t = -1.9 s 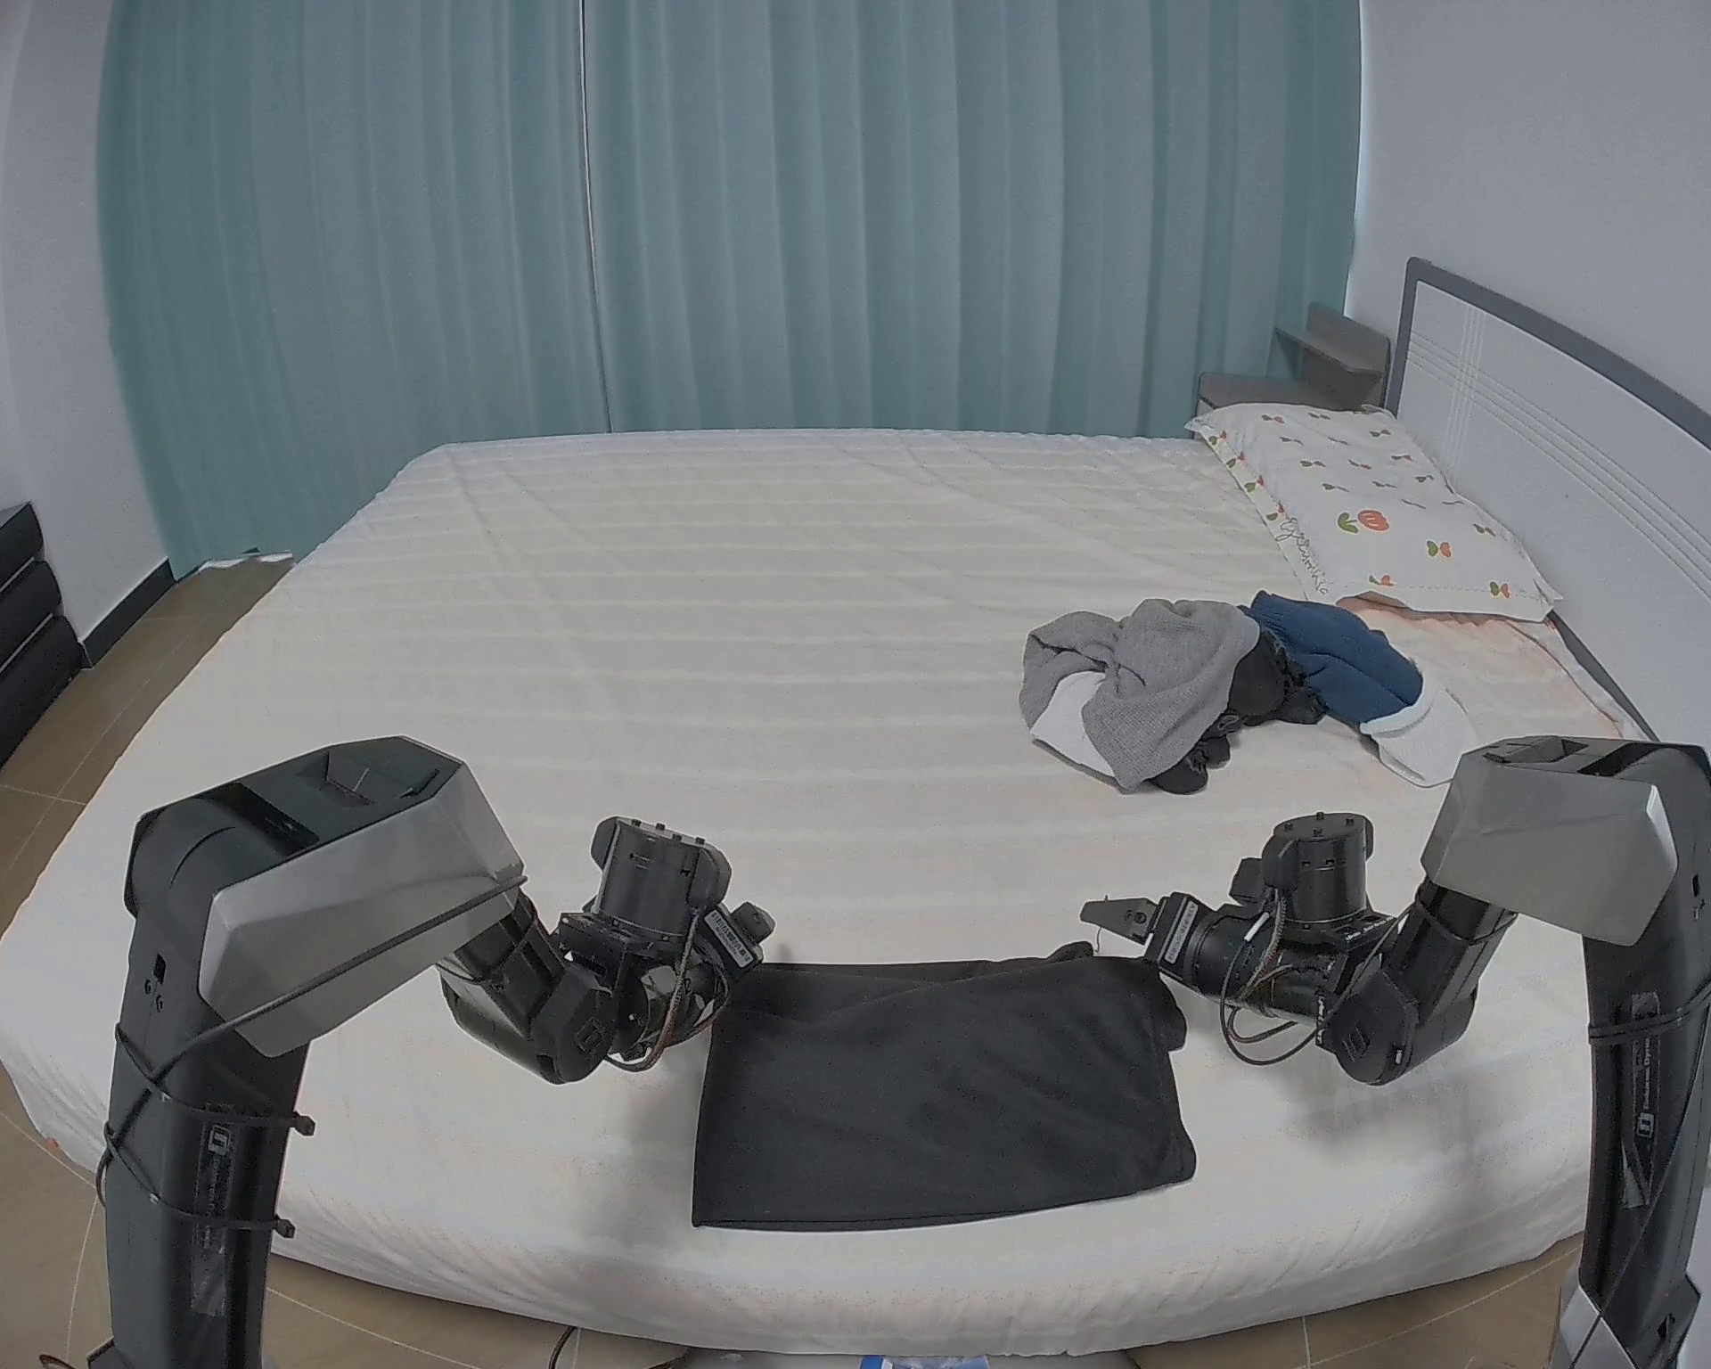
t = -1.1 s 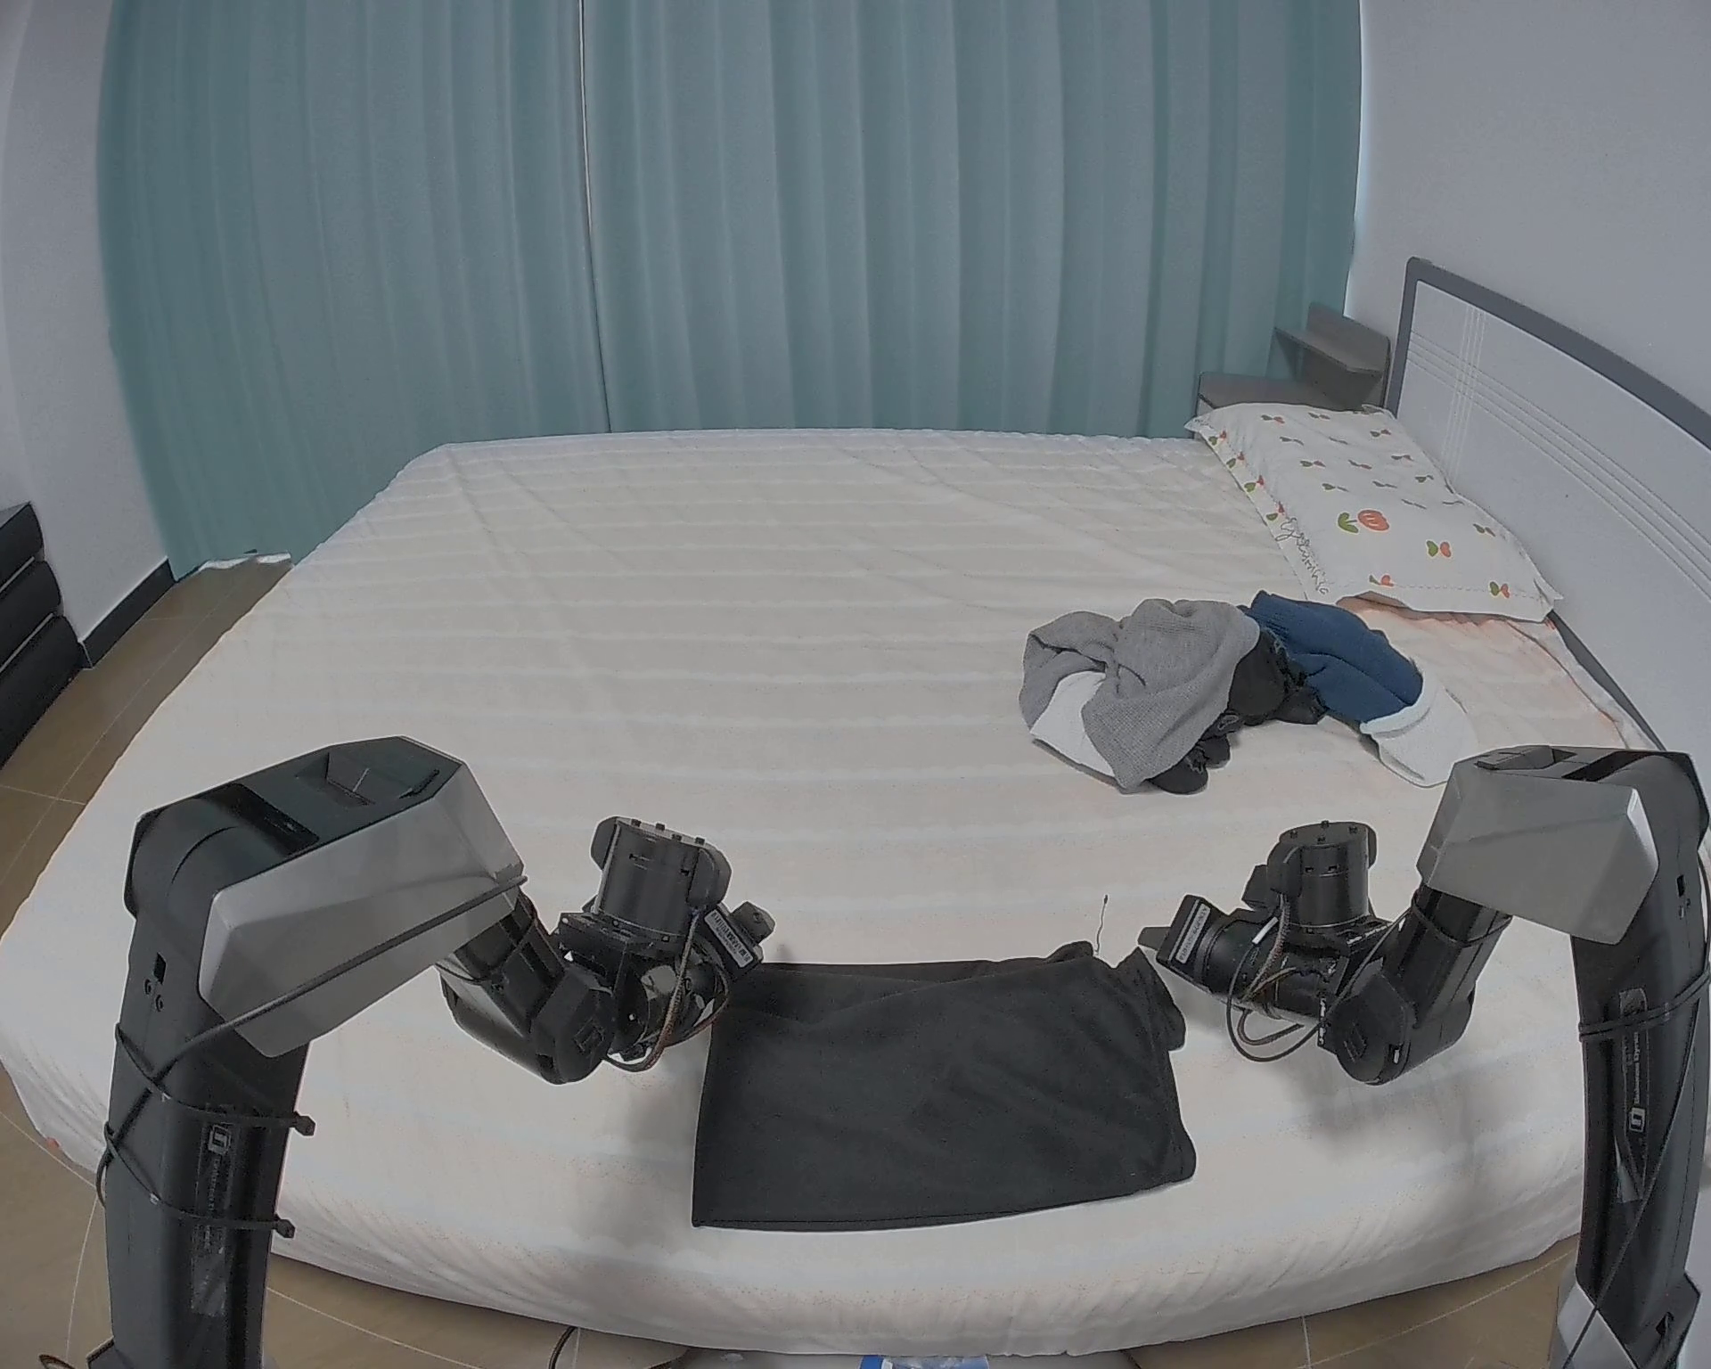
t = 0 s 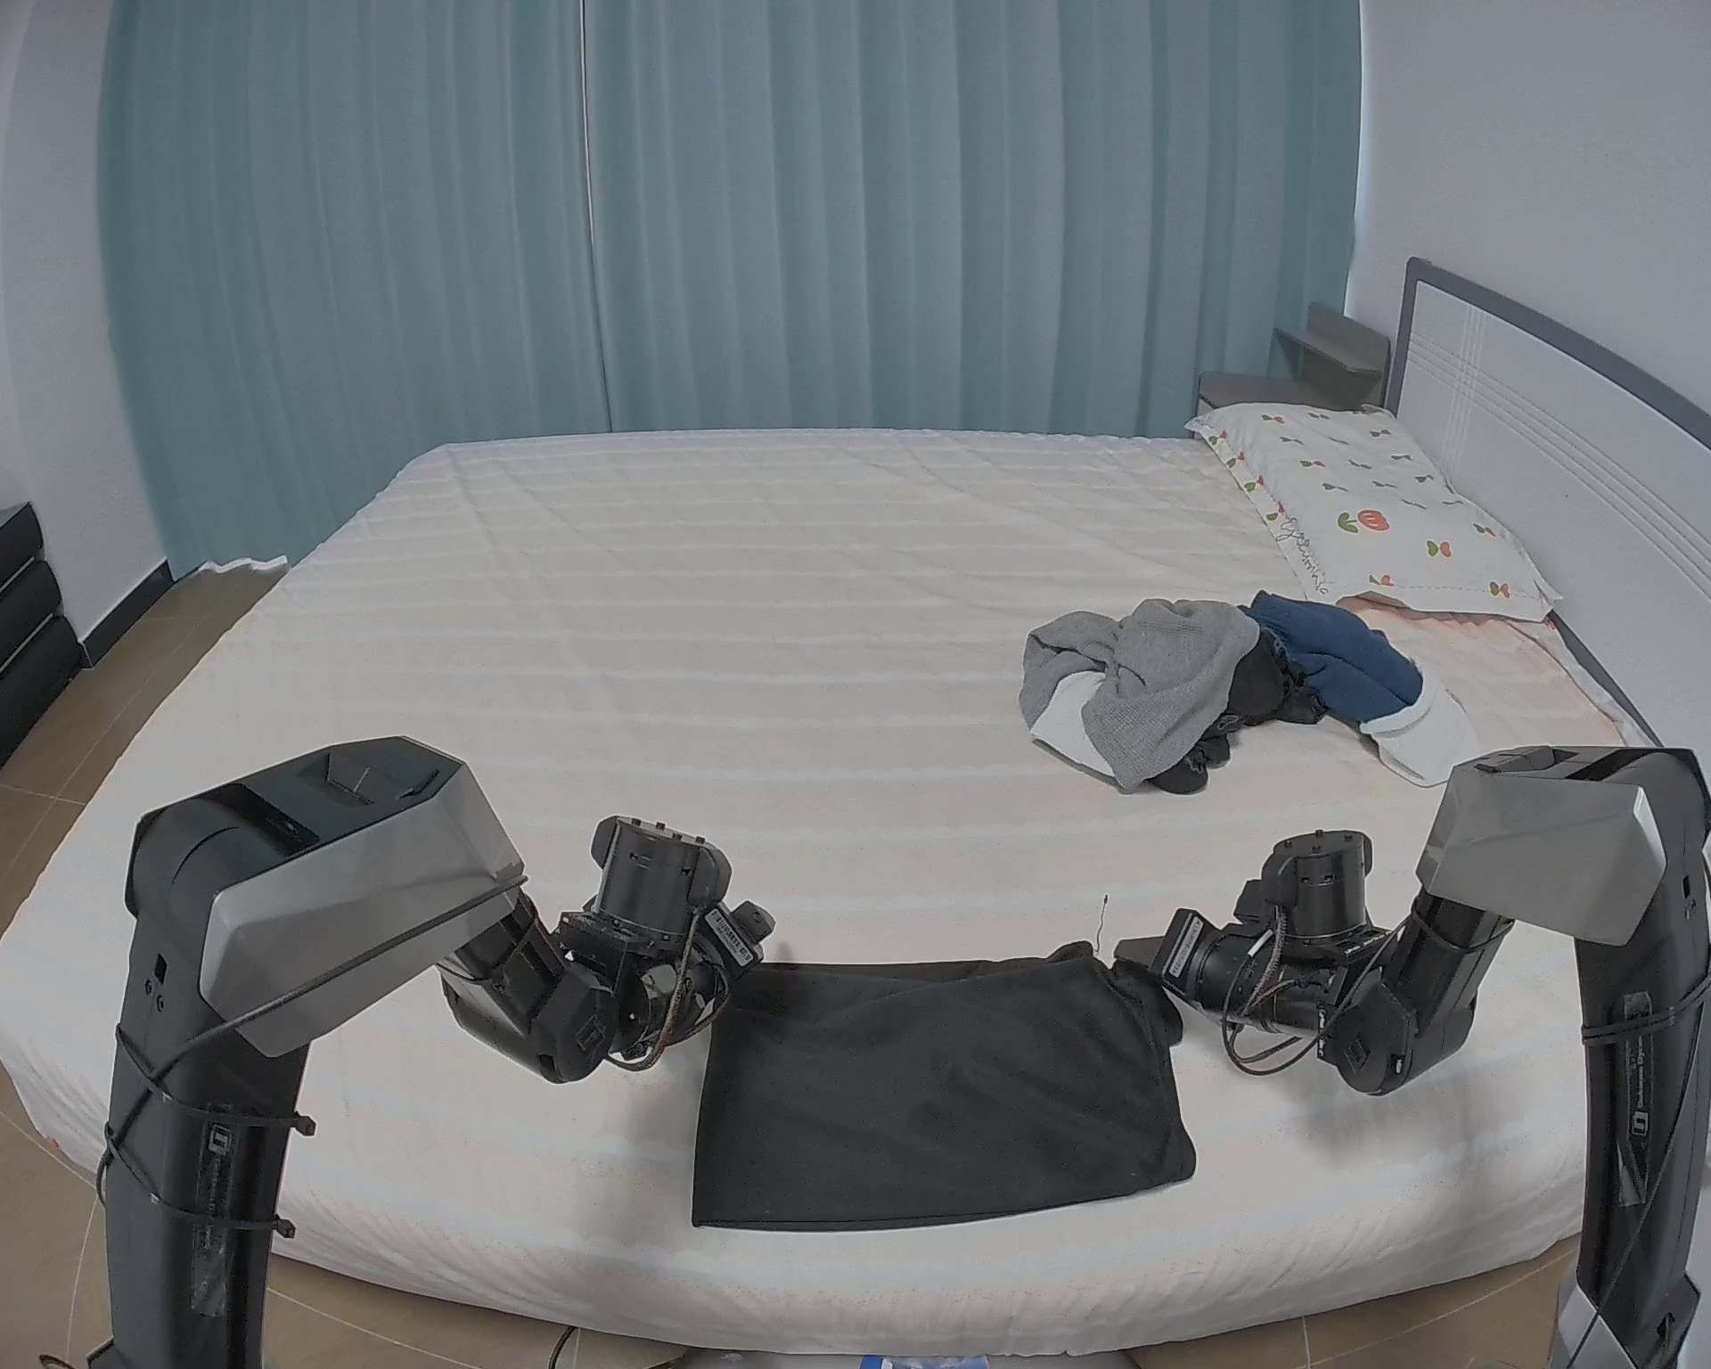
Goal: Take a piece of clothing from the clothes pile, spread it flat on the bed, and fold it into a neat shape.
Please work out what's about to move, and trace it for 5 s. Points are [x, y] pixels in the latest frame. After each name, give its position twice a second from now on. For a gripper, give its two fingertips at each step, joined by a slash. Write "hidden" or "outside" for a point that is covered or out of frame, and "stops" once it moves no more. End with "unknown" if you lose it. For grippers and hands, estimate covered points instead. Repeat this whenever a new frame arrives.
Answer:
robot's left gripper: [672, 995]/[763, 924] [672, 995]/[763, 924] [672, 995]/[764, 924] [670, 995]/[761, 923] [676, 1012]/[767, 940] [680, 1054]/[783, 1004] [700, 1078]/[810, 1041] [755, 1063]/[766, 1059] [751, 1064]/[758, 1061] stops
robot's right gripper: [1123, 936]/[1143, 951] [1153, 934]/[1157, 937] [1171, 936]/[1174, 939] [1171, 937]/[1176, 942] [1169, 921]/[1230, 990] [1199, 945]/[1242, 1022] [1197, 976]/[1241, 1053] stops

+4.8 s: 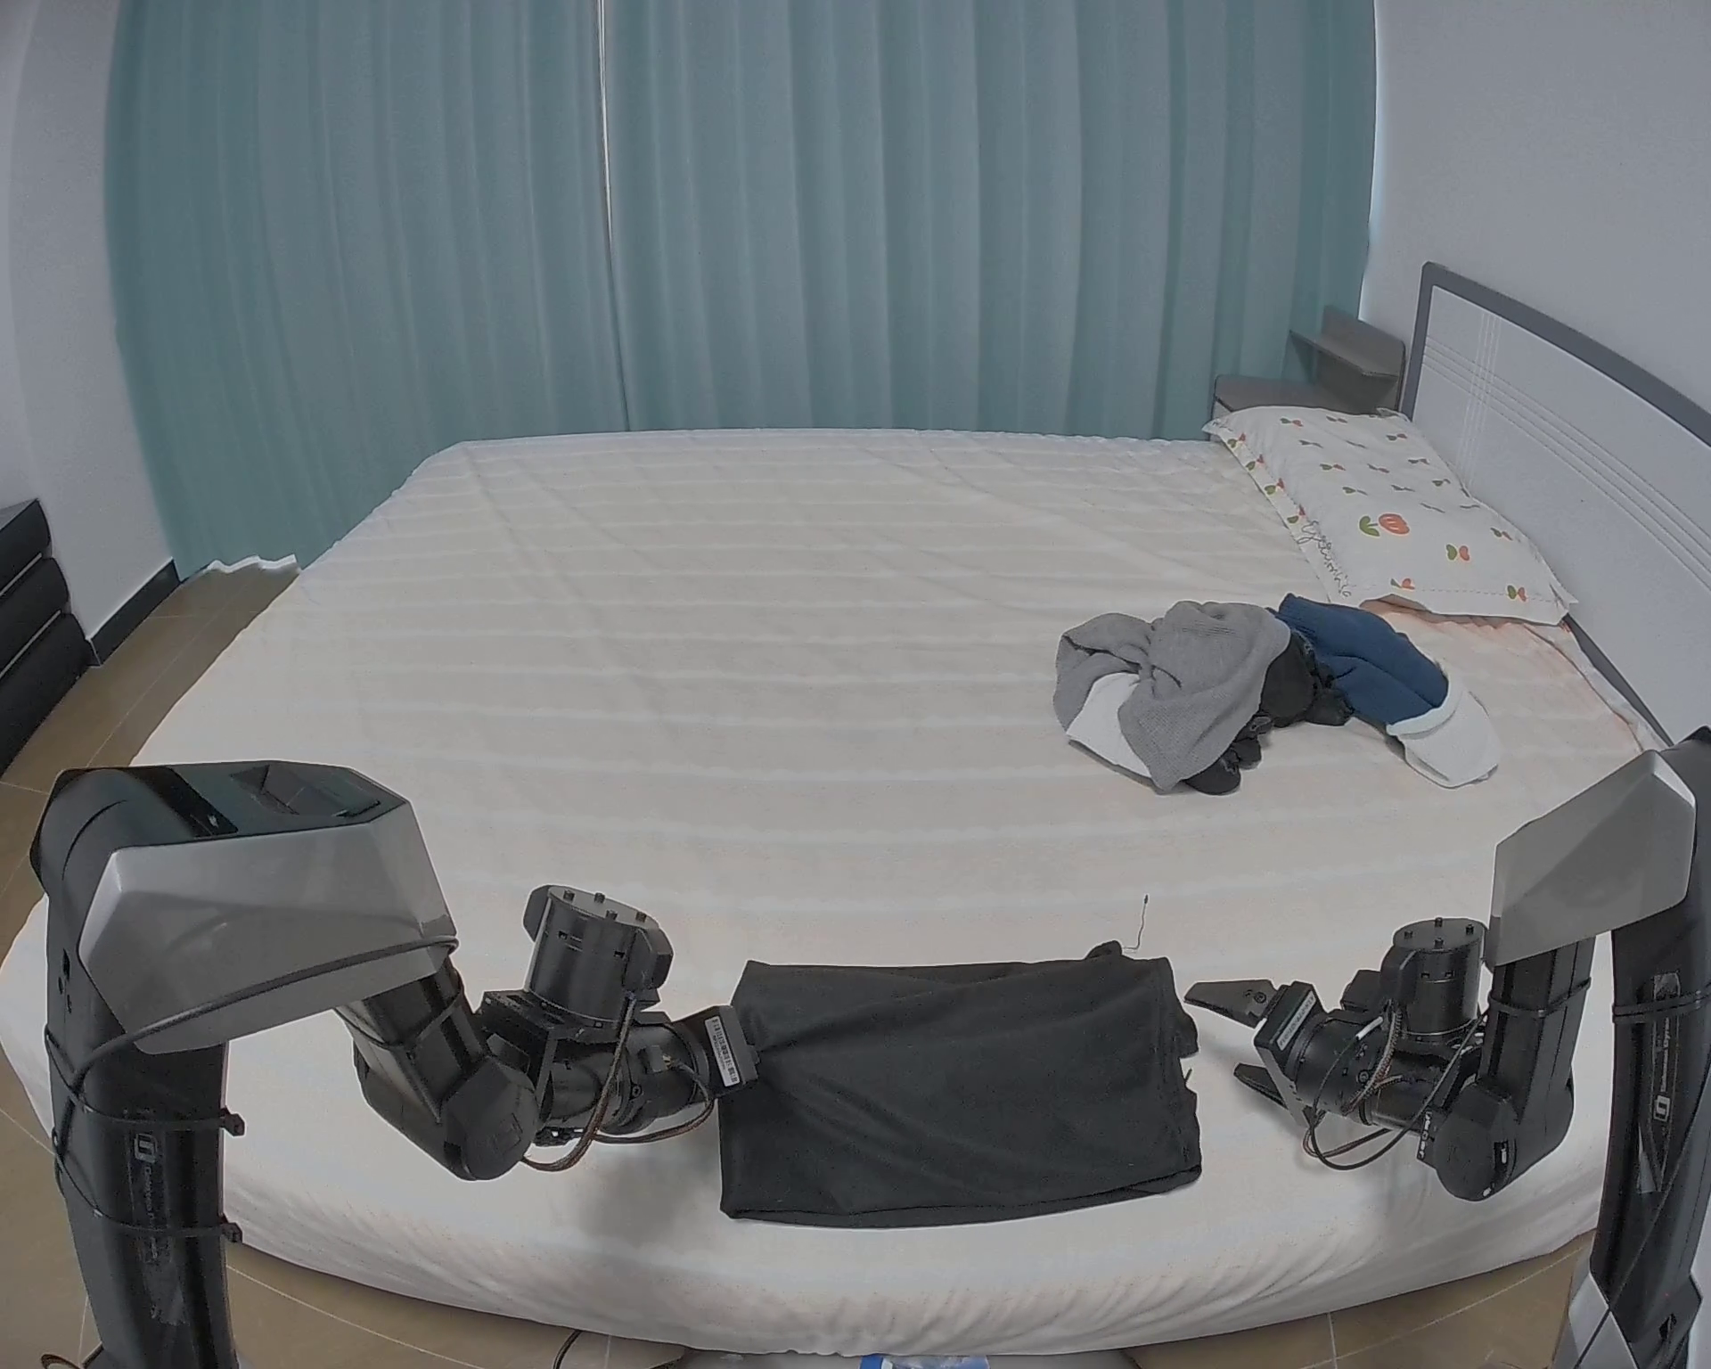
robot's left gripper: [742, 1059]/[749, 1056] [739, 1062]/[746, 1059] [735, 1059]/[743, 1057] [734, 1064]/[741, 1061] [738, 1073]/[746, 1071] [687, 1089]/[791, 1054] [639, 1014]/[751, 968] [474, 876]/[596, 819] [228, 783]/[357, 726] [8, 869]/[116, 844] outside
robot's right gripper: [1196, 982]/[1240, 1058] [1193, 984]/[1239, 1059] [1193, 984]/[1239, 1060] [1193, 984]/[1239, 1059] [1193, 984]/[1239, 1059] [1193, 983]/[1239, 1058] [1218, 931]/[1268, 999] [1348, 884]/[1404, 929] [1517, 919]/[1580, 929] [1626, 1045]/[1688, 993] [1613, 1184]/[1692, 1074]

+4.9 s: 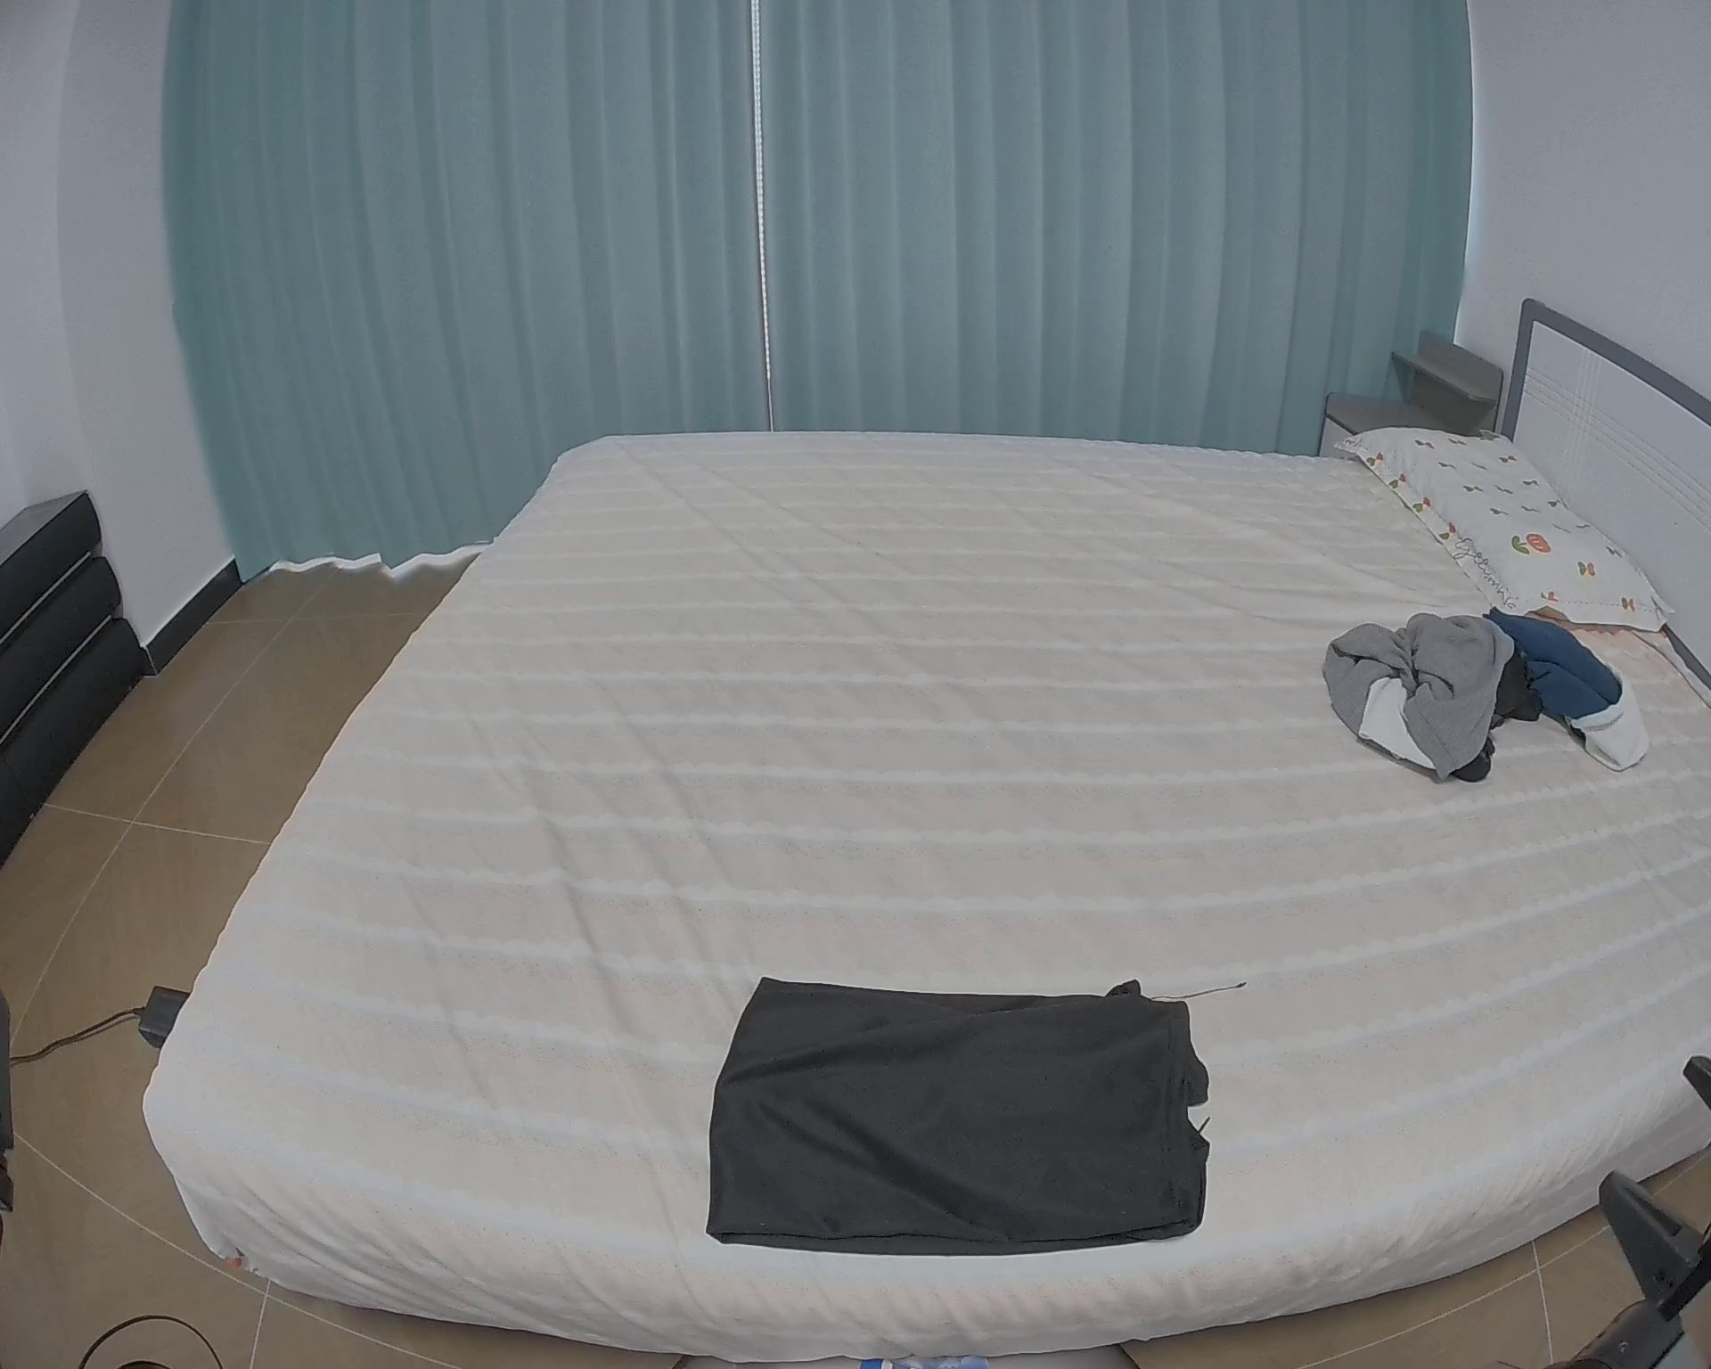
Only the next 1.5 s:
robot's left gripper: outside/[2, 990] outside/[27, 1076] outside/[87, 1125] [88, 1141]/[211, 1213]
robot's right gripper: [1621, 1155]/[1696, 1051] [1639, 1143]/outside [1618, 1157]/[1708, 1093] [1597, 1166]/[1688, 1094]

